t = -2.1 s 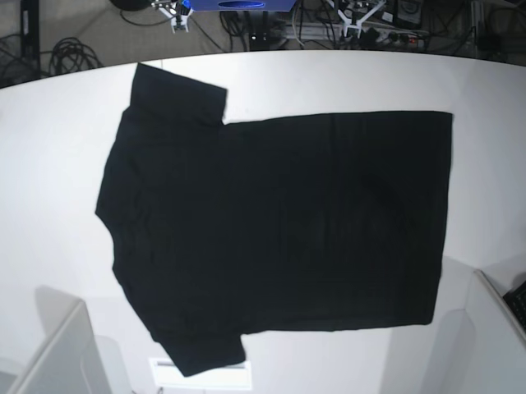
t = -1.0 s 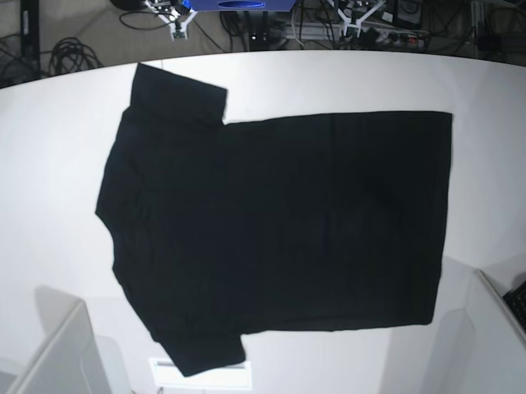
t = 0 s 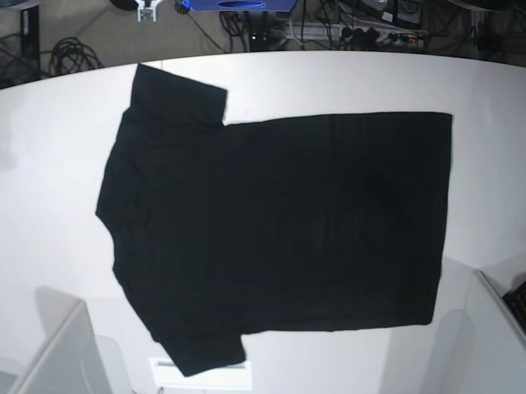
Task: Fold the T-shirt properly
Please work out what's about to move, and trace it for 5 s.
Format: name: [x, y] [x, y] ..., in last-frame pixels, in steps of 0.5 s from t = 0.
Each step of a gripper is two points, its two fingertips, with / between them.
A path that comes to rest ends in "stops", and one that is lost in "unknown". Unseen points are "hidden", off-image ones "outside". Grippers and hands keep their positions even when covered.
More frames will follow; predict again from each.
black T-shirt: [263, 221] [263, 221] [263, 221] [263, 221] [263, 221] [263, 221] [263, 221] [263, 221] [263, 221] [266, 209] [267, 204]
robot's left gripper: outside outside outside [445, 73]/[445, 73] [473, 138]/[473, 138] [496, 113]/[462, 115] [486, 114]/[458, 123] [464, 125]/[438, 133] [435, 133]/[434, 133] [435, 116]/[434, 117] [436, 116]/[435, 116]
robot's right gripper: [158, 1]/[158, 1] outside [141, 1]/[141, 1] [127, 83]/[127, 83] [122, 125]/[119, 124] [136, 123]/[113, 113] [141, 108]/[140, 108] [141, 108]/[140, 108] [141, 108]/[140, 108] [138, 102]/[137, 101] [133, 113]/[132, 113]

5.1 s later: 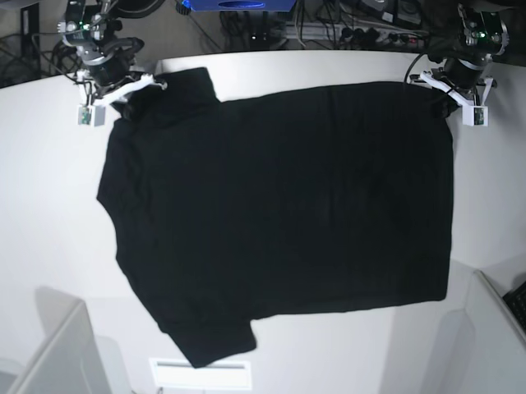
black T-shirt: [267, 203] [269, 214] [273, 236] [275, 243] stops
robot's left gripper: [434, 119]/[433, 119] [451, 153]/[450, 153] [462, 174]/[461, 174] [462, 188]/[461, 189] [453, 207]/[452, 207] [450, 211]/[450, 211] [478, 224]/[440, 231] [500, 153]/[471, 171] [465, 161]/[438, 179] [462, 178]/[439, 197] [448, 183]/[445, 185]
robot's right gripper: [132, 124]/[131, 124] [136, 169]/[135, 169] [142, 211]/[141, 211] [149, 232]/[148, 232] [143, 242]/[143, 241] [144, 241]/[144, 240] [121, 241]/[108, 230] [111, 194]/[94, 171] [119, 191]/[105, 167] [122, 199]/[108, 175] [120, 189]/[114, 179]

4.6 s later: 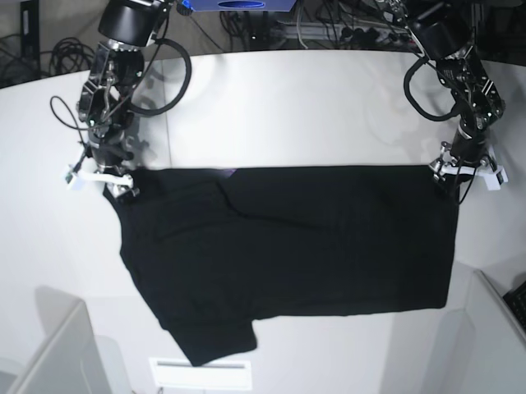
black T-shirt: [275, 247] [275, 247] [275, 235] [274, 209] [274, 182] [279, 161] [283, 152] stops
robot's left gripper: [458, 181]/[441, 196] [445, 183]/[444, 184] [445, 172]/[444, 173] [448, 143]/[447, 144] [449, 115]/[448, 115] [462, 87]/[460, 87] [462, 86]/[461, 86] [510, 99]/[482, 108] [516, 134]/[487, 144] [518, 151]/[489, 162] [518, 148]/[490, 159]
robot's right gripper: [122, 199]/[108, 176] [120, 185]/[117, 181] [114, 170]/[114, 169] [106, 145]/[105, 144] [105, 114]/[104, 113] [105, 95]/[104, 94] [111, 90]/[109, 89] [107, 121]/[93, 106] [101, 205]/[86, 190] [150, 259]/[132, 248] [171, 281]/[151, 274]

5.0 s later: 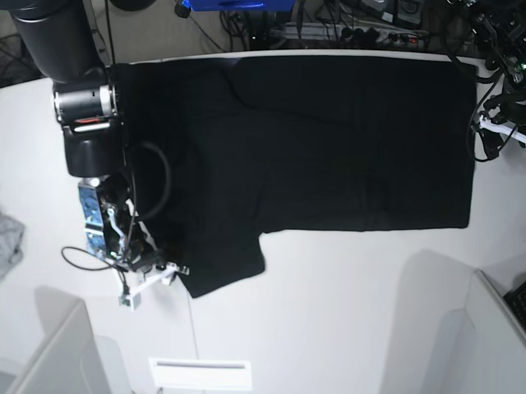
robot's left gripper: [518, 148]/[490, 159] [518, 149]/[490, 159] [518, 149]/[490, 159] [518, 150]/[490, 160] [522, 183]/[495, 193] [487, 218]/[461, 226] [473, 226]/[447, 234] [463, 230]/[453, 233] [458, 226]/[457, 226] [461, 225]/[460, 226] [471, 219]/[469, 219]
robot's right gripper: [171, 281]/[151, 274] [171, 273]/[151, 268] [175, 270]/[154, 266] [170, 267]/[170, 267] [171, 265]/[170, 265] [171, 266]/[171, 266] [171, 265]/[171, 265] [171, 265]/[171, 265] [183, 262]/[183, 262] [175, 267]/[175, 267] [156, 254]/[156, 254]

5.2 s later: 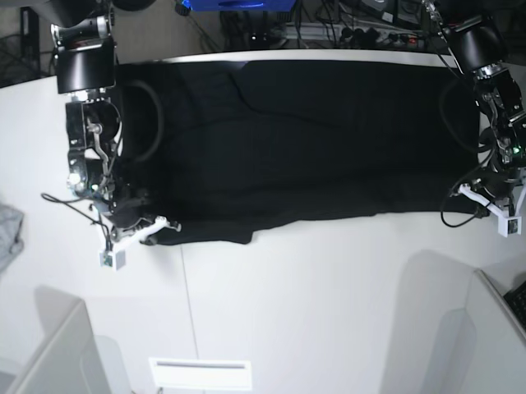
black T-shirt: [288, 143] [288, 128] [287, 126] [292, 124] [290, 121] [290, 117] [293, 114] [296, 111] stops
robot's left gripper: [477, 216]/[476, 216] [473, 188]/[471, 188] [471, 183]/[470, 182] [482, 179]/[481, 179] [481, 175]/[479, 175] [482, 169]/[480, 169] [483, 148]/[482, 148] [488, 139]/[486, 138] [483, 128]/[482, 128] [482, 118]/[480, 118] [498, 130]/[467, 121]
robot's right gripper: [151, 247]/[150, 247] [139, 222]/[138, 222] [141, 193]/[140, 193] [137, 177]/[137, 177] [149, 171]/[148, 171] [128, 156]/[128, 156] [134, 138]/[134, 137] [139, 114]/[138, 114] [131, 103]/[131, 102] [129, 104]/[129, 104] [128, 115]/[128, 114]

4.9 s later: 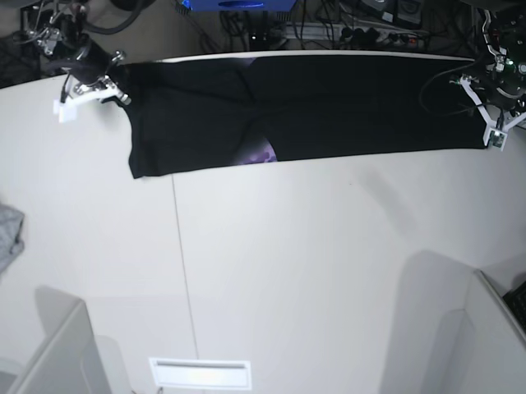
black T-shirt: [297, 110] [297, 110] [297, 110] [297, 110] [297, 110] [299, 130] [298, 163] [296, 177] [294, 175] [293, 172] [286, 172]
robot's left gripper: [497, 127]/[467, 116] [471, 115]/[470, 115] [467, 115]/[467, 115] [465, 108]/[465, 108] [475, 120]/[475, 120] [467, 111]/[467, 111] [455, 162]/[455, 162] [460, 175]/[459, 175] [506, 181]/[505, 181] [466, 159]/[466, 159] [490, 151]/[490, 151]
robot's right gripper: [128, 110]/[128, 110] [161, 134]/[160, 134] [157, 171]/[157, 171] [130, 180]/[130, 180] [112, 194]/[112, 194] [156, 143]/[156, 143] [151, 190]/[151, 190] [150, 194]/[149, 194] [150, 204]/[150, 204] [157, 170]/[156, 170] [146, 176]/[146, 176]

